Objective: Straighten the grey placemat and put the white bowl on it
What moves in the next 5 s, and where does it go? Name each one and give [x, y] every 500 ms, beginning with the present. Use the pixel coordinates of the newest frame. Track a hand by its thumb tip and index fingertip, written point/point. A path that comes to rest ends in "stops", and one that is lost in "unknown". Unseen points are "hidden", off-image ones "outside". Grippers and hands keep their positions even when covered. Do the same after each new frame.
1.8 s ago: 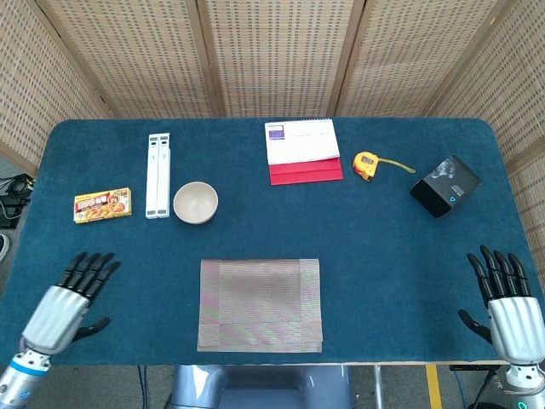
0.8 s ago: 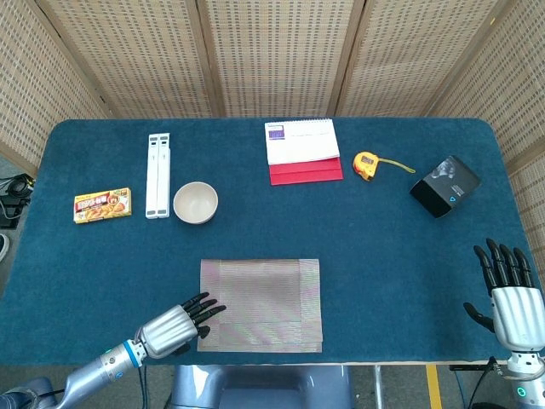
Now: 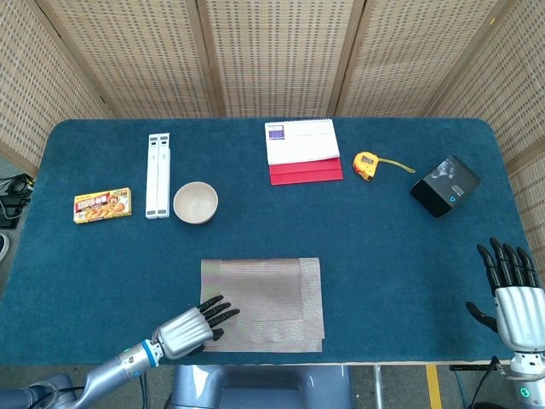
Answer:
grey placemat: [261, 305] [261, 304] [262, 303] [260, 302] [260, 287] [262, 269] [262, 263] stops
left hand: [223, 331]/[240, 311] [225, 329]/[242, 308] [228, 318]/[245, 296] [236, 273]/[251, 248] [239, 197]/[247, 171] [224, 168]/[227, 144] [201, 176]/[201, 136] [167, 203]/[167, 140] [113, 246]/[106, 183] [108, 253]/[102, 191] [107, 251]/[99, 189]
right hand: [467, 302]/[478, 245] [466, 302]/[478, 245] [466, 303]/[477, 246] [464, 302]/[475, 245] [465, 298]/[477, 241] [466, 297]/[477, 239] [451, 303]/[452, 247] [416, 317]/[400, 271] [343, 337]/[317, 328] [310, 346]/[284, 341] [300, 338]/[275, 332]

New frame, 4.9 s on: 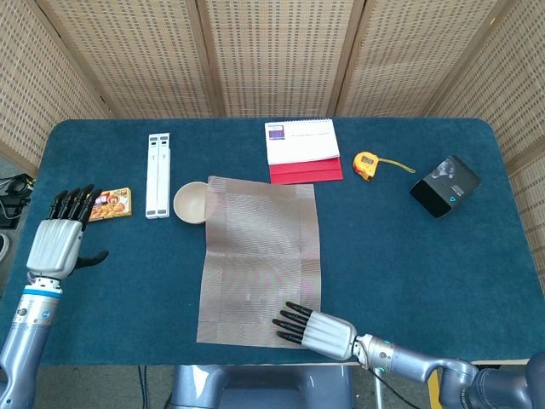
grey placemat: [261, 263] [260, 263] [257, 261] [259, 262] [283, 279] [314, 279] [322, 270] [328, 265] stops
left hand: [108, 251]/[101, 189] [103, 250]/[92, 187] [97, 248]/[84, 182] [100, 249]/[88, 185] [104, 251]/[94, 186] [107, 252]/[99, 188] [111, 255]/[106, 192] [117, 257]/[117, 196] [168, 260]/[192, 210] [215, 268]/[259, 239] [249, 262]/[280, 256]
right hand: [301, 338]/[277, 333] [293, 336]/[270, 329] [284, 332]/[261, 325] [278, 331]/[258, 313] [325, 313]/[301, 297] [362, 272]/[341, 260] [368, 240]/[348, 225] [377, 223]/[358, 204] [437, 262]/[422, 210] [429, 283]/[433, 228] [433, 281]/[440, 226]

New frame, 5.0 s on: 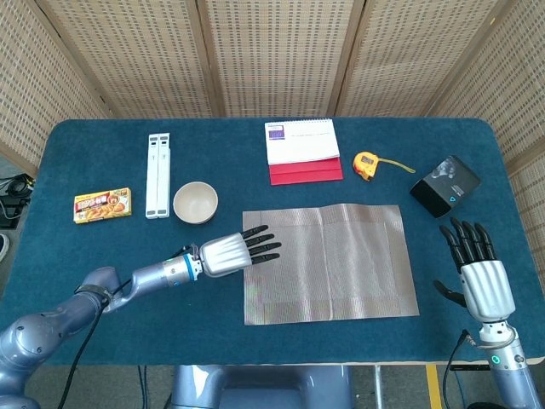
grey placemat: [328, 265] [328, 265] [332, 264] [339, 262] [341, 262] [342, 263] [340, 263] [323, 265] [297, 270] [276, 274] [255, 277]
left hand: [249, 262]/[280, 256] [261, 265]/[289, 259] [273, 264]/[294, 257] [288, 258]/[296, 246] [286, 260]/[298, 246] [283, 262]/[300, 246] [279, 262]/[298, 245] [260, 262]/[279, 243] [233, 272]/[253, 253] [211, 277]/[230, 258] [190, 276]/[209, 257]
right hand: [433, 281]/[440, 226] [433, 281]/[440, 226] [433, 281]/[441, 226] [432, 282]/[440, 227] [432, 282]/[439, 228] [431, 283]/[439, 228] [430, 284]/[439, 228] [430, 285]/[438, 229] [426, 289]/[432, 234] [424, 292]/[429, 238] [422, 296]/[427, 242]

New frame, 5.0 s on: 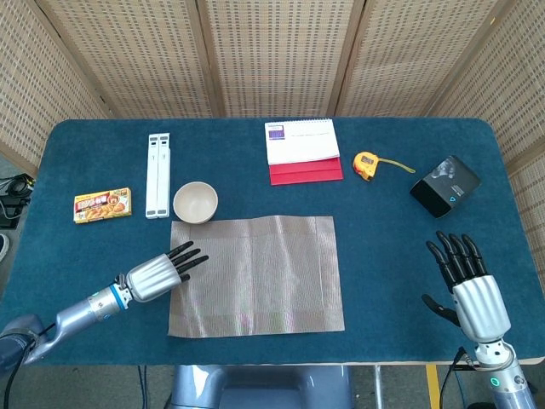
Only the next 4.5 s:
white bowl: [196, 203] [196, 203] [196, 203] [196, 203] [196, 203] [198, 201] [227, 221] [248, 267] [243, 277] [240, 275]
left hand: [190, 276]/[209, 257] [186, 276]/[204, 256] [167, 279]/[202, 256] [156, 235]/[179, 195] [186, 208]/[194, 180] [194, 203]/[203, 179] [222, 223]/[236, 198] [243, 266]/[263, 243] [242, 272]/[258, 253] [244, 265]/[253, 248]
right hand: [422, 296]/[427, 242] [423, 296]/[427, 241] [423, 296]/[427, 241] [423, 293]/[427, 239] [425, 292]/[430, 237] [426, 290]/[431, 235] [427, 290]/[434, 235] [430, 289]/[437, 234] stops

